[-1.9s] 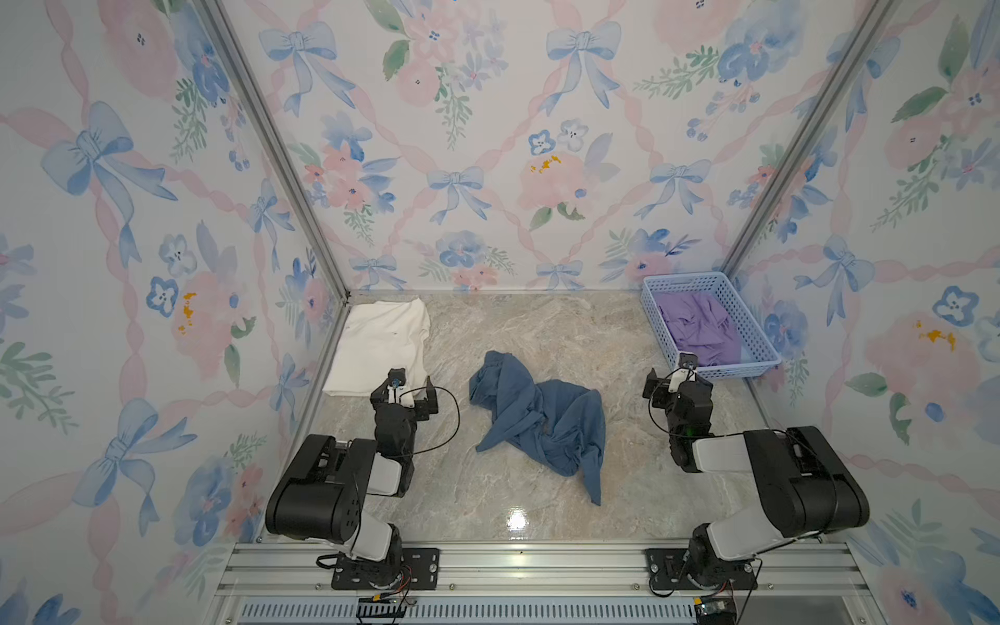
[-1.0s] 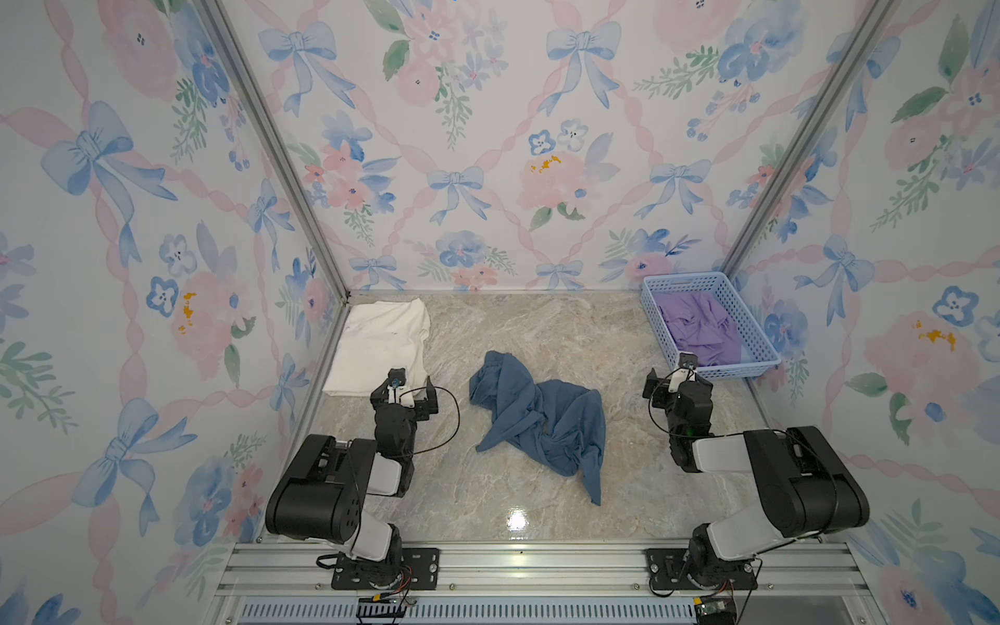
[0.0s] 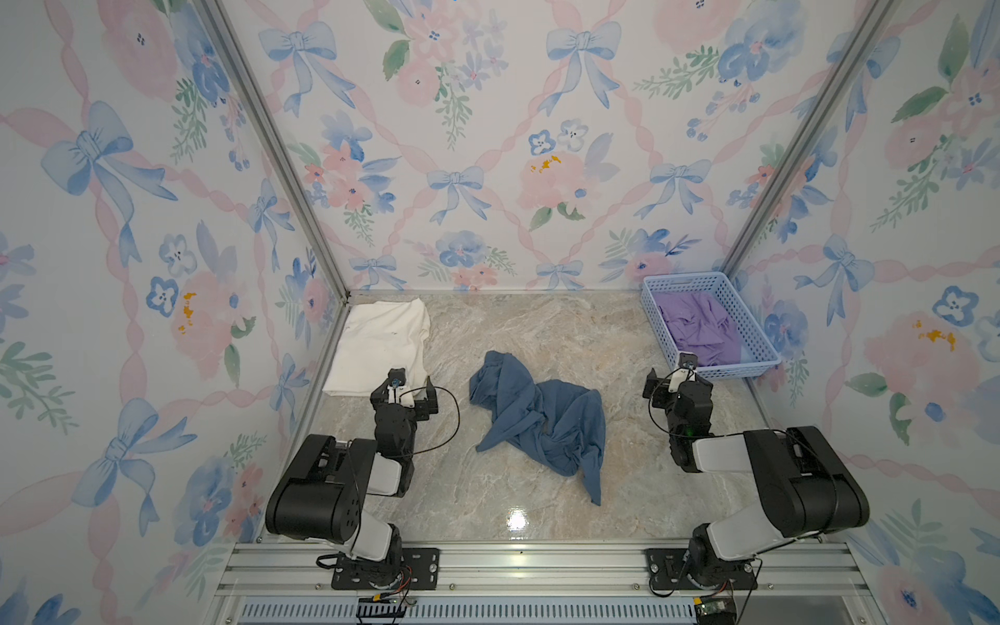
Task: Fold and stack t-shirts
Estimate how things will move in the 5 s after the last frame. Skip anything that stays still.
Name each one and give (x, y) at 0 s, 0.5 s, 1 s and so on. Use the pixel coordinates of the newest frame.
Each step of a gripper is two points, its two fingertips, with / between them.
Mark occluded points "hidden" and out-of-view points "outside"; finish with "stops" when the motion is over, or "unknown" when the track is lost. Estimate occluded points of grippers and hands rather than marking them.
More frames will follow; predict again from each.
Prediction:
robot's left gripper: (390, 380)/(429, 379) (390, 380)/(429, 379) (391, 346)/(431, 346) (397, 320)/(434, 321) (394, 341)/(434, 346) (460, 385)/(487, 404) (479, 427)/(497, 448) (487, 447)/(489, 451) (491, 386)/(491, 386) (458, 348)/(458, 348) (417, 338)/(417, 338)
robot's right gripper: (652, 370)/(692, 375) (652, 371)/(692, 376) (654, 340)/(696, 344) (608, 298)/(646, 298) (590, 364)/(630, 361) (604, 397)/(644, 396) (607, 403)/(648, 404) (606, 404)/(646, 405) (606, 407)/(644, 407) (577, 444)/(612, 437) (583, 470)/(618, 464)

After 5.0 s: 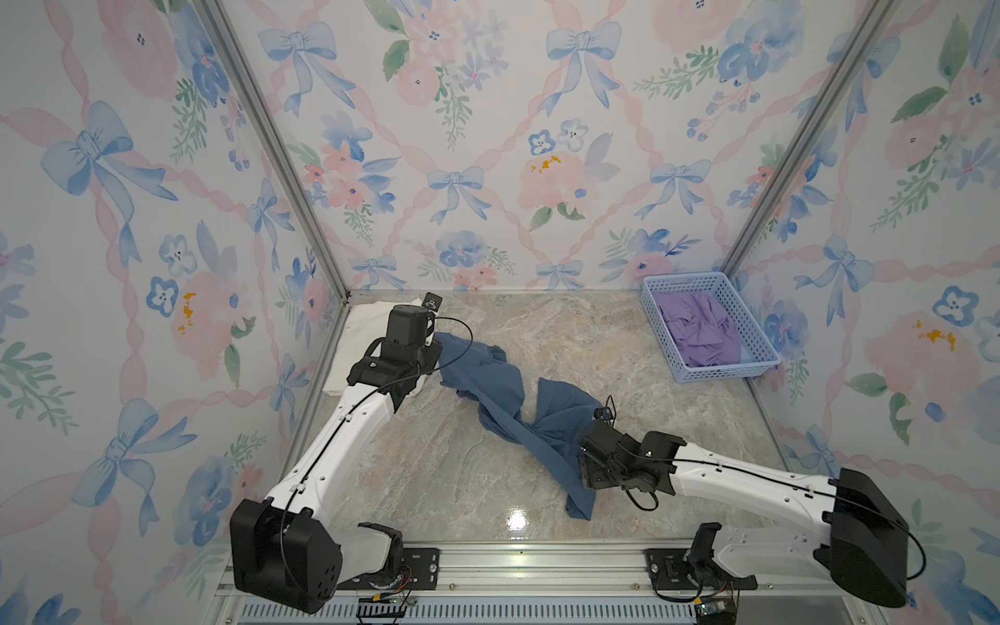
blue t-shirt: (527, 414) (500, 417) (491, 411) (495, 402) (504, 378) (495, 380) (498, 382) (500, 383) (500, 383) (503, 373) (508, 358)
robot's left gripper: (417, 338)/(417, 338) (397, 340)/(397, 340) (406, 352)/(406, 352) (411, 358)/(411, 358) (415, 369)/(415, 369) (411, 369)/(411, 369) (414, 372)/(414, 372) (414, 372)/(414, 372) (413, 372)/(413, 372) (411, 371)/(411, 371) (376, 300)/(376, 300)
robot's right gripper: (583, 470)/(618, 464) (568, 486)/(601, 476) (539, 465)/(546, 462) (568, 393)/(569, 392) (534, 363)/(541, 360) (549, 399)/(579, 391) (580, 401)/(599, 399) (573, 388)/(589, 388) (566, 391)/(581, 390) (575, 393)/(576, 393) (654, 327)/(655, 327)

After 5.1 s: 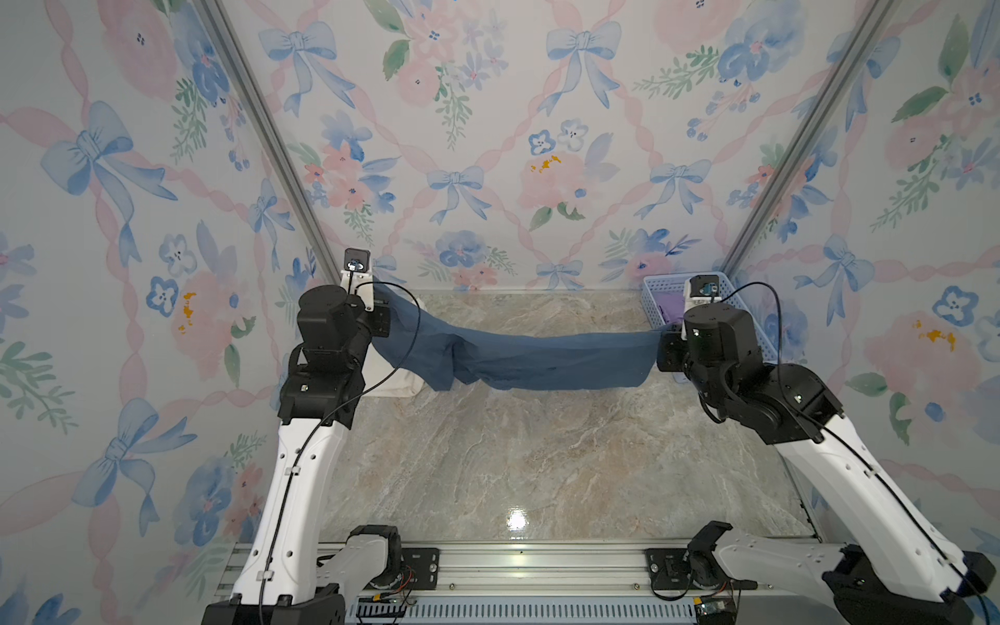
blue t-shirt: (509, 355) (530, 364) (531, 433) (519, 394) (519, 322) (483, 371) (510, 452) (519, 435) (527, 401) (531, 392) (531, 392)
robot's left gripper: (368, 284)/(368, 284) (328, 233)/(328, 233) (326, 316)/(326, 316) (336, 236)/(336, 236) (324, 198)/(324, 198) (80, 260)/(80, 260) (318, 247)/(318, 247) (431, 287)/(431, 287) (438, 278)/(438, 278) (447, 287)/(447, 287) (440, 276)/(459, 279)
robot's right gripper: (673, 327)/(674, 327) (772, 339)/(773, 339) (800, 368)/(800, 368) (741, 350)/(742, 350) (774, 322)/(775, 322) (871, 331)/(872, 331) (756, 331)/(757, 331) (678, 332)/(679, 332) (666, 325)/(666, 325) (646, 298)/(646, 298) (619, 292)/(655, 295)

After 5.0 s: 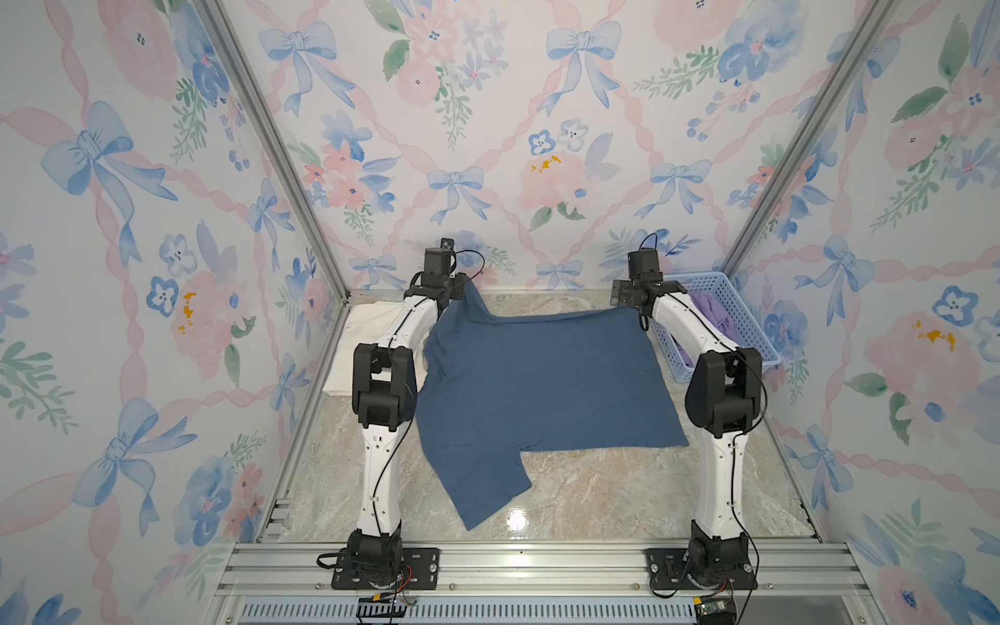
robot's left gripper: (440, 276)/(459, 279) (442, 300)/(463, 307) (463, 428)/(473, 454) (470, 484)/(473, 512) (470, 503)/(471, 529) (466, 522)/(466, 522) (488, 467)/(488, 467) (483, 454)/(483, 454) (478, 440)/(478, 440) (471, 420)/(471, 420) (467, 409)/(467, 409)
robot's right gripper: (619, 292)/(655, 295) (618, 332)/(657, 334) (646, 393)/(684, 396) (653, 412)/(689, 416) (650, 413)/(685, 417) (647, 412)/(681, 417) (652, 422)/(685, 431) (657, 442)/(687, 454) (671, 444)/(693, 455) (676, 453)/(685, 457) (682, 447)/(704, 461)

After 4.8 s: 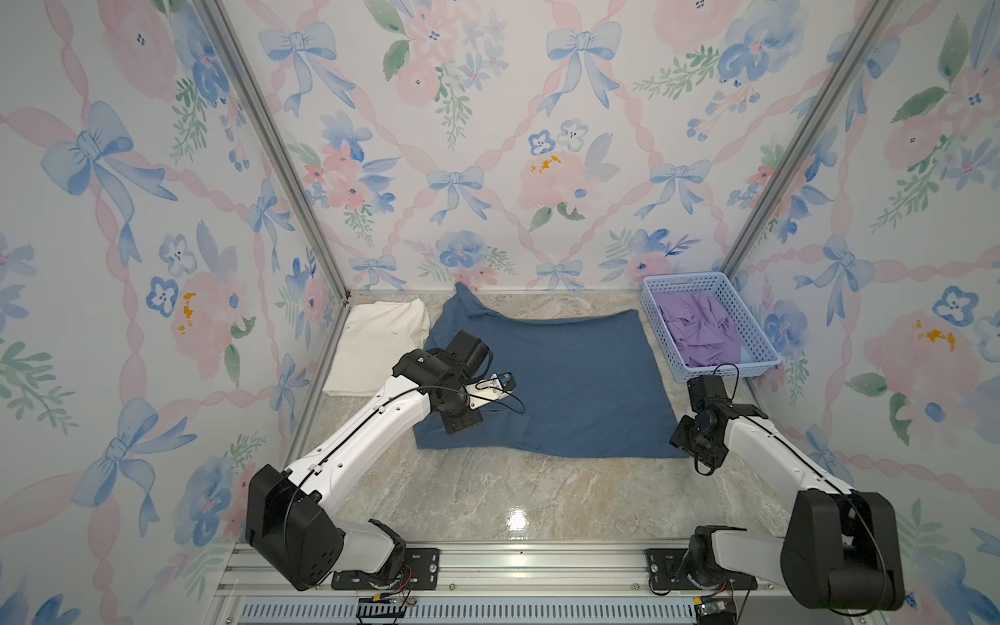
robot's left gripper: (467, 415)/(467, 415) (464, 407)/(464, 407) (466, 399)/(466, 399) (465, 395)/(465, 395) (456, 375)/(456, 375) (456, 360)/(456, 360) (460, 355)/(460, 355) (458, 352)/(458, 352) (459, 351)/(460, 352) (452, 335)/(468, 347) (450, 354)/(467, 372)
robot's right gripper: (680, 443)/(701, 456) (683, 452)/(698, 461) (681, 451)/(691, 457) (683, 446)/(684, 446) (680, 398)/(680, 398) (661, 380)/(662, 380) (658, 375)/(658, 376) (670, 381)/(670, 382) (653, 373)/(676, 383) (636, 369)/(661, 376) (639, 386)/(650, 389)

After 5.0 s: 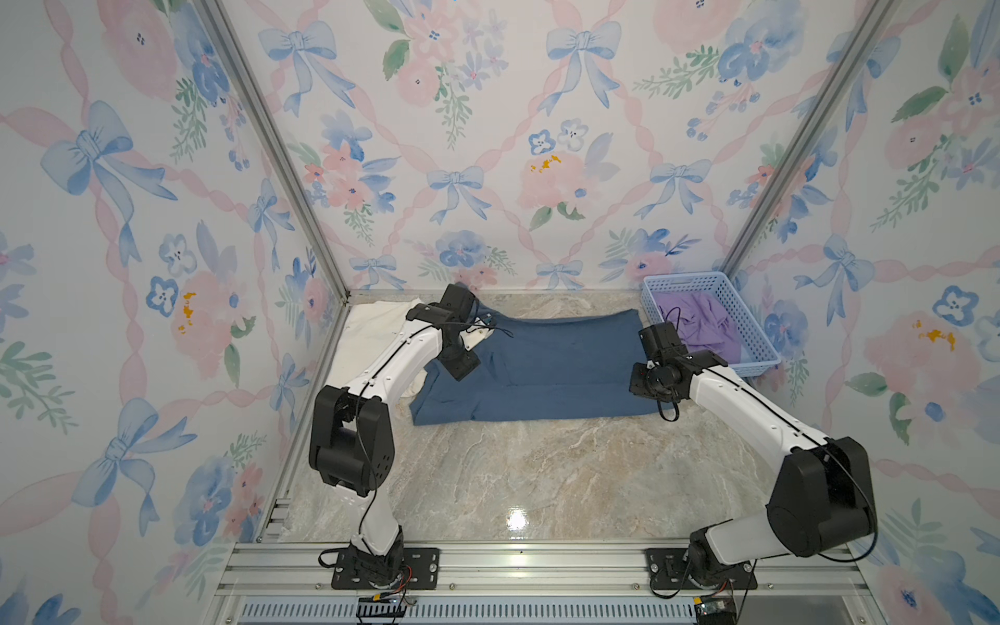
blue t-shirt: (536, 364) (536, 364) (536, 364) (534, 366) (532, 369) (530, 374) (530, 377) (537, 382) (547, 397) stops
robot's left gripper: (450, 354)/(467, 372) (445, 393)/(456, 411) (432, 400)/(440, 420) (430, 378)/(441, 398) (451, 371)/(463, 388) (444, 401)/(454, 420) (453, 370)/(464, 388) (458, 375)/(470, 392) (453, 400)/(464, 419) (453, 426)/(459, 448) (458, 405)/(465, 428)
robot's right gripper: (639, 386)/(650, 389) (631, 394)/(631, 394) (635, 406)/(635, 406) (644, 404)/(646, 404) (630, 394)/(639, 397) (641, 429)/(651, 433) (627, 409)/(638, 411) (643, 421)/(655, 424) (639, 443)/(651, 445) (625, 439)/(638, 440) (618, 456)/(631, 457)

